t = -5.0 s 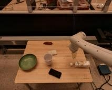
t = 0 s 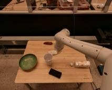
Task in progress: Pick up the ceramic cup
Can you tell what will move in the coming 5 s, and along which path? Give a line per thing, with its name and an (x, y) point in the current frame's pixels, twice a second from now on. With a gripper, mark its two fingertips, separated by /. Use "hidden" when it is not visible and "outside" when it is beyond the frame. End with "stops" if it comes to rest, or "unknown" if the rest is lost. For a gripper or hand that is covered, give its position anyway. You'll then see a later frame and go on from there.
translucent pale cup: (48, 59) (48, 59) (48, 59) (48, 59) (48, 59) (48, 59) (49, 59) (49, 60) (49, 60) (50, 58) (51, 58)
robot's right gripper: (58, 54)/(54, 48) (57, 55)/(53, 49) (57, 56)/(52, 48) (58, 58)/(49, 50) (57, 62)/(46, 56) (56, 63)/(46, 58) (55, 62)/(48, 59) (54, 62)/(49, 60) (54, 60)/(49, 58) (55, 60)/(50, 57) (57, 58)/(52, 56)

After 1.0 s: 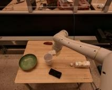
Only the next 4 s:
translucent pale cup: (48, 59) (48, 59) (48, 59) (48, 59) (49, 59) (49, 60) (49, 60) (50, 58) (51, 58)
robot's right gripper: (57, 56)/(52, 48) (58, 58)/(49, 50) (57, 62)/(46, 56) (56, 63)/(46, 58) (55, 62)/(48, 59) (54, 62)/(49, 60) (54, 60)/(49, 58) (55, 60)/(50, 57) (57, 58)/(52, 56)

